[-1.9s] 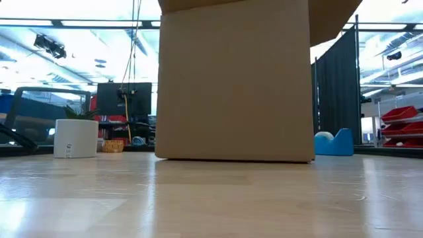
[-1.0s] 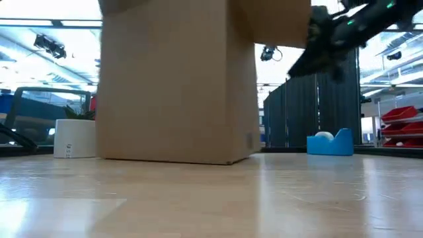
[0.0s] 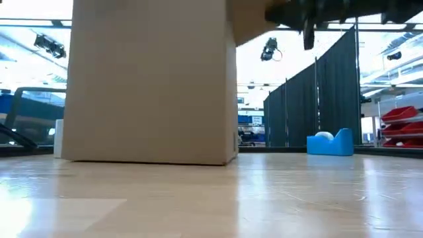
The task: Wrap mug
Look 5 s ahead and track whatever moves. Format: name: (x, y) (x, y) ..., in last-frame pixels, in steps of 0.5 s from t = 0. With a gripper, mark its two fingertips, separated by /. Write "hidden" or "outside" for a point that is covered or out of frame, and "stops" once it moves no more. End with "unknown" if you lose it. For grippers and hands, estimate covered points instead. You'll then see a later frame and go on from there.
brown cardboard box: (154, 74) (155, 74) (155, 74) (154, 74) (168, 75) (181, 76) (184, 76) stops
right gripper: (265, 13)/(266, 19) outside outside outside outside outside outside outside outside outside (238, 24)/(240, 27)

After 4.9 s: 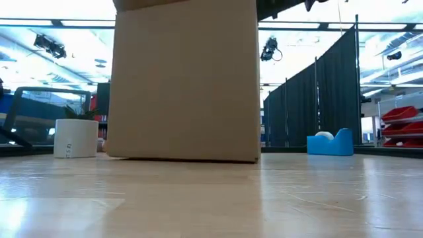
brown cardboard box: (185, 76) (186, 76) (186, 76) (185, 76) (192, 76) (197, 76) (210, 77) (225, 78) (223, 78) (248, 77) (273, 77)
left gripper: outside outside outside outside outside outside outside (183, 18)/(181, 22) (193, 15)/(192, 18) (201, 24)/(199, 27) (209, 34)/(207, 37)
right gripper: (238, 24)/(240, 27) (239, 25)/(241, 28) outside (223, 19)/(225, 22) (230, 23)/(232, 27) outside outside (230, 27)/(233, 30) (241, 34)/(243, 36) outside outside

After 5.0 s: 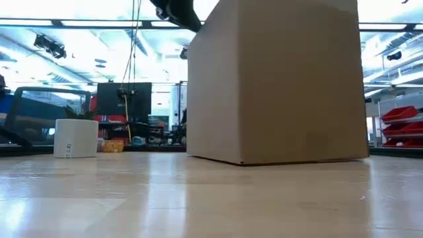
brown cardboard box: (273, 77) (274, 77) (275, 77) (278, 77) (274, 77) (252, 77) (231, 76) (224, 77) (232, 83) (229, 90) (227, 92)
left gripper: (209, 34)/(207, 37) (210, 34)/(208, 37) (212, 34)/(210, 37) (216, 33)/(214, 36) (212, 34)/(210, 37) (193, 36)/(190, 39) (173, 39)/(171, 42) (166, 42)/(163, 45) (176, 49)/(173, 52) (175, 64)/(172, 65) (167, 67)/(165, 68)
right gripper: outside outside outside outside outside outside outside outside (222, 30)/(225, 32) (218, 43)/(221, 45) (217, 48)/(221, 50)

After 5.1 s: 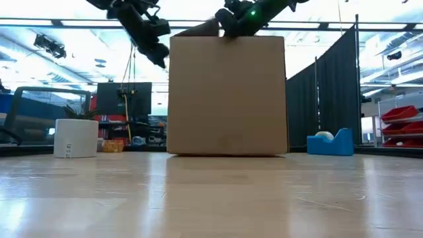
left gripper: (165, 67)/(163, 68) (152, 50)/(153, 55) (140, 34)/(143, 42) (127, 18)/(132, 29) (126, 55)/(128, 64) (123, 68)/(125, 76) stops
right gripper: (217, 48)/(221, 50) (247, 42)/(250, 45) (277, 36)/(280, 40) (307, 30)/(309, 35) (321, 40)/(323, 44) (325, 40)/(327, 43) stops

